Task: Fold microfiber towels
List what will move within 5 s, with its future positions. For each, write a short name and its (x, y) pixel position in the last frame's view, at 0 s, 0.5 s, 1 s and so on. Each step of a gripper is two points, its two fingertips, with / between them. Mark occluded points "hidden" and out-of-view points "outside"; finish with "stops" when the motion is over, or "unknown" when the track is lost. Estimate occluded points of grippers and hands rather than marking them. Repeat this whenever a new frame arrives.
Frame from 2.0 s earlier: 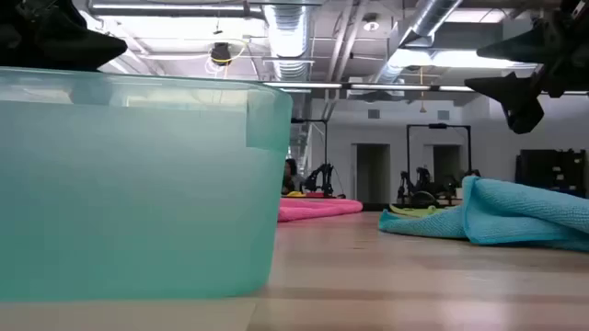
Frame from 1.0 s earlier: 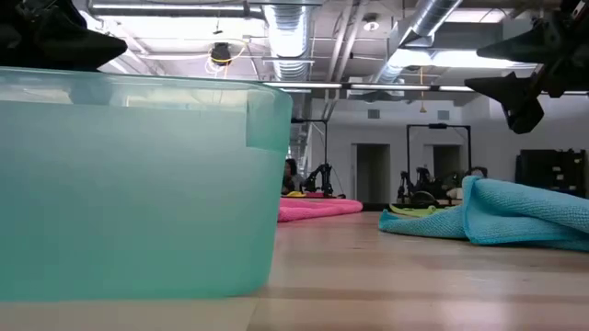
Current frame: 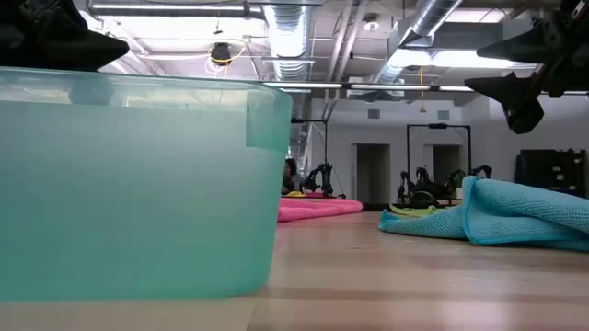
robot's left gripper: (128, 48)/(128, 48) (145, 54)/(145, 54) (146, 33)/(143, 14) (154, 55)/(160, 36) (82, 140)/(81, 136) (59, 188)/(52, 192) (48, 217)/(39, 223) (49, 222)/(48, 223) (53, 212)/(53, 212) (66, 207)/(66, 207) (73, 204)/(73, 204)
robot's right gripper: (476, 56)/(464, 85) (476, 56)/(464, 85) (477, 34)/(464, 70) (471, 33)/(466, 66) (468, 42)/(466, 73) (466, 46)/(465, 77) (466, 47)/(464, 78) (467, 43)/(465, 75) (431, 15)/(435, 33) (321, 53)/(326, 64) (234, 119)/(241, 125)

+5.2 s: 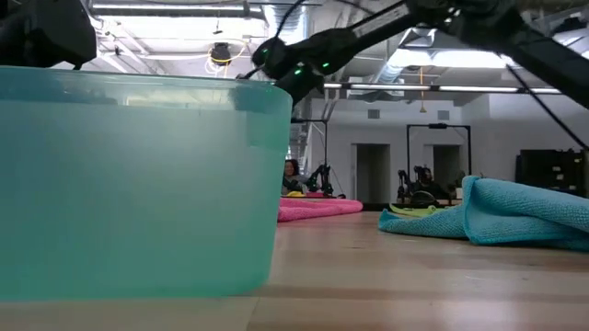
robot's left gripper: (77, 203)/(77, 203) (77, 203)/(77, 203) (107, 170)/(107, 170) (127, 120)/(127, 120) (118, 108)/(118, 108) (111, 72)/(111, 72) (114, 71)/(114, 71) (117, 72)/(117, 72) (114, 81)/(114, 81) (120, 85)/(120, 85) (121, 86)/(121, 86)
robot's right gripper: (223, 148)/(231, 151) (208, 172)/(220, 173) (209, 98)/(213, 102) (218, 77)/(214, 84) (187, 68)/(178, 74) (185, 112)/(181, 113) (191, 187)/(195, 184) (189, 195)/(194, 193) (194, 211)/(197, 209) (201, 177)/(201, 177) (256, 95)/(255, 97)

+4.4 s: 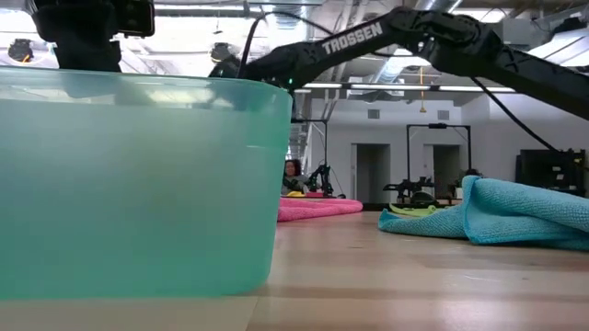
yellow microfiber towel: hidden hidden hidden (245, 115) (246, 128) (244, 179) (244, 179) (244, 179) (241, 181) (234, 175) (237, 152)
robot's left gripper: (118, 85)/(118, 85) (121, 85)/(121, 85) (124, 97)/(124, 97) (137, 101)/(137, 101) (159, 116)/(159, 116) (164, 118)/(164, 118) (165, 119)/(165, 119) (165, 119)/(165, 119) (166, 119)/(166, 119) (165, 119)/(165, 119) (182, 72)/(182, 72)
robot's right gripper: (196, 185)/(197, 184) (240, 114)/(241, 115) (290, 43)/(289, 45) (285, 43)/(284, 44) (294, 35)/(291, 38) (300, 56)/(294, 67) (315, 162)/(318, 173) (292, 190)/(303, 197) (289, 202)/(296, 206) (258, 143)/(259, 144) (276, 70)/(276, 70)

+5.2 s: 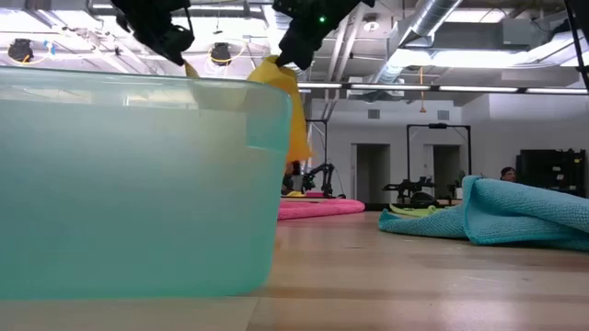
yellow microfiber towel: (241, 141) (235, 165) (232, 182) (232, 186) (232, 186) (232, 186) (232, 187) (233, 188) (232, 187) (243, 160) (263, 118)
robot's left gripper: (183, 63)/(183, 63) (172, 112)/(172, 112) (169, 125)/(169, 125) (170, 127)/(170, 127) (170, 127)/(170, 127) (170, 127)/(170, 127) (170, 127)/(170, 127) (171, 128)/(171, 128) (171, 127)/(171, 127) (175, 128)/(175, 128) (194, 32)/(194, 32)
robot's right gripper: (279, 63)/(279, 63) (267, 116)/(267, 116) (267, 152)/(264, 151) (262, 153)/(274, 166) (258, 156)/(276, 171) (255, 162)/(274, 180) (244, 169)/(265, 189) (237, 172)/(256, 194) (233, 167)/(248, 184) (247, 108)/(248, 109) outside

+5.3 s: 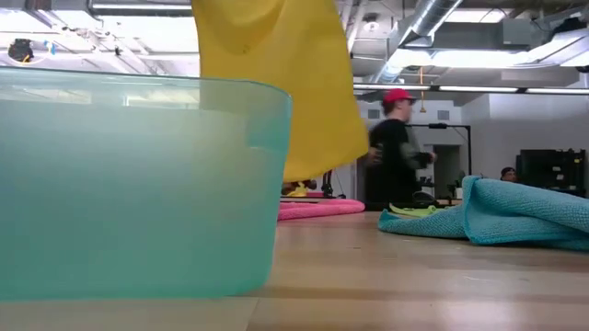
yellow microfiber towel: (274, 92) (260, 136) (250, 129) (236, 176) (230, 200) (230, 207) stops
robot's left gripper: outside (201, 57)/(201, 57) (194, 42)/(194, 42) (160, 116)/(160, 116) (149, 138)/(149, 138) (151, 135)/(151, 135) (151, 135)/(151, 135) (153, 134)/(153, 134) stops
robot's right gripper: outside (300, 41)/(300, 41) (291, 55)/(291, 55) (278, 132)/(278, 133) (288, 165)/(282, 162) (284, 166)/(284, 164) (298, 201)/(295, 198) (293, 206)/(292, 204) (293, 205)/(290, 204) (298, 208)/(295, 207) (294, 184)/(292, 184)

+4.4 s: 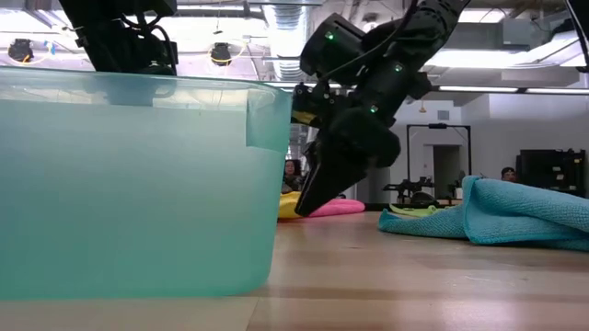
yellow microfiber towel: (230, 207) (230, 207) (230, 207) (230, 208) (231, 208) (234, 186) (272, 118) (312, 116) (351, 133) (354, 140) (365, 141)
robot's left gripper: (154, 134)/(154, 134) (155, 133)/(155, 133) (156, 132)/(156, 132) (157, 132)/(157, 132) (157, 132)/(157, 132) (167, 118)/(167, 118) (198, 26)/(198, 26) (216, 1)/(216, 1) (271, 79)/(279, 76) (291, 93)/(298, 86) (320, 107)/(322, 98)
robot's right gripper: (302, 212)/(298, 210) (288, 175)/(287, 176) (295, 205)/(292, 203) (298, 214)/(295, 212) (293, 210)/(292, 208) (298, 164)/(298, 164) (349, 37)/(349, 37) outside outside outside outside

